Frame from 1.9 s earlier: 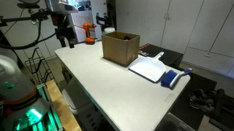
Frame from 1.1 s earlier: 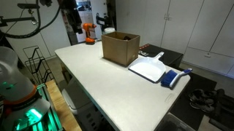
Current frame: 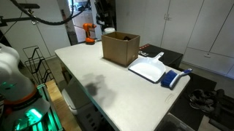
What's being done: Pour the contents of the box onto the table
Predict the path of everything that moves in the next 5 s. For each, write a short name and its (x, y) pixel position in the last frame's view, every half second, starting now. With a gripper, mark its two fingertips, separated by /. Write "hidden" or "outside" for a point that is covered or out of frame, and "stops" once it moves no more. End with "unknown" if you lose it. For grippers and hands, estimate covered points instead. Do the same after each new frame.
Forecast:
cardboard box: (121, 48) (121, 48) (121, 48) (121, 48) (121, 48) (121, 48) (120, 47) (117, 44) (114, 37) (117, 34) (120, 32)
gripper: (108, 22)/(104, 22) (125, 29)/(115, 30) (133, 33)/(122, 33) (135, 38)/(126, 36) (135, 44)/(126, 41) (134, 46)/(129, 45) (131, 44)/(131, 44) (130, 39)/(129, 39) (126, 25)/(126, 25) (128, 12)/(127, 13) (128, 13)/(127, 13)

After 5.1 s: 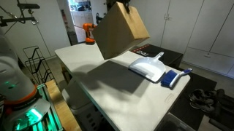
cardboard box: (120, 31) (120, 23) (122, 15) (125, 7) (125, 1) (120, 0) hidden (117, 0) (119, 2) (120, 6) (114, 14)
black work glove with yellow tag: hidden hidden hidden hidden hidden (109, 66) (115, 66) stops
black work glove: hidden hidden hidden hidden hidden (116, 27) (101, 58) stops
gripper: (129, 11)/(128, 12) outside outside outside outside outside outside outside outside outside outside

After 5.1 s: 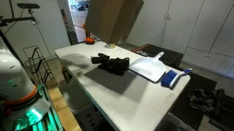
cardboard box: (114, 15) (113, 20) (114, 22) (114, 24) (115, 28) (116, 32) (118, 35) (120, 37) (120, 41) (119, 43) (116, 45)
gripper: outside outside (122, 7)/(121, 7) (122, 11)/(122, 11) (123, 17)/(123, 18) (126, 24)/(125, 24) (129, 29)/(129, 29) (131, 33)/(130, 33) (131, 37)/(130, 37) (131, 40)/(130, 40) (127, 42)/(127, 42)

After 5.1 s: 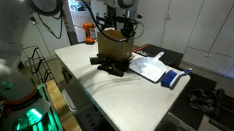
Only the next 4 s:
gripper: (127, 43)/(126, 42) (127, 40)/(127, 40) (130, 39)/(130, 39) (131, 42)/(130, 41) (130, 42)/(129, 42) (133, 34)/(127, 33) (119, 19)/(111, 17) (117, 15)/(108, 14) (118, 15)/(109, 14)

